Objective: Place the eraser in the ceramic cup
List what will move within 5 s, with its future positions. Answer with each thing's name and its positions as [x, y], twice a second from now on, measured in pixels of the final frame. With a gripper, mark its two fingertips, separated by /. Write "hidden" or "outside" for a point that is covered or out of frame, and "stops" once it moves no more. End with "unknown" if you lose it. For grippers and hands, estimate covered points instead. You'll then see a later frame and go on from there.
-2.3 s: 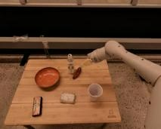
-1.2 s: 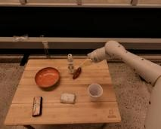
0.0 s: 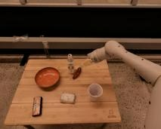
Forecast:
robot's right gripper: [87, 57]/[80, 68] [80, 58]/[77, 73] [66, 67]/[72, 85] [56, 77]/[70, 90] [55, 77]/[70, 90] [55, 77]/[70, 89] [55, 77]/[70, 89] [55, 77]/[70, 90] [50, 80]/[66, 90] [48, 80]/[65, 91] [48, 80]/[65, 91]

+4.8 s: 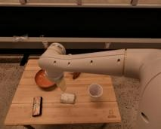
robot's right gripper: [48, 80]/[65, 91] [48, 80]/[65, 91] [49, 80]/[65, 91] [48, 80]/[65, 91] [40, 81]/[56, 92] [31, 87]/[46, 96] [28, 93]/[45, 100] [28, 98]/[45, 102] [28, 101]/[45, 104] [28, 102]/[45, 105] [29, 104]/[45, 106]

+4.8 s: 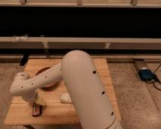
black eraser with label: [37, 106] [37, 106] [36, 105] [36, 104] [36, 104] [36, 104] [36, 104] [38, 99] [43, 90] [52, 82] [60, 78]
robot's right gripper: [28, 103]/[45, 106] [33, 104]/[44, 105] [38, 102]/[39, 103] [37, 101]/[38, 101] [37, 101]/[38, 101] [37, 101]/[38, 101] [37, 101]/[38, 101] [40, 95]/[41, 96] [45, 87]/[46, 87] [53, 77]/[54, 77] [62, 74]/[63, 74]

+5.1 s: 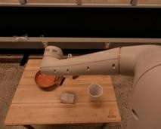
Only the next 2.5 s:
black eraser with label: [62, 77] [65, 78] [66, 78] [71, 77] [77, 75] [81, 75]
robot's right gripper: [64, 73]/[65, 74] [67, 74]/[68, 74] [67, 74]/[68, 74] [72, 72]/[73, 73] [80, 71]/[81, 72] [87, 72]/[88, 73]

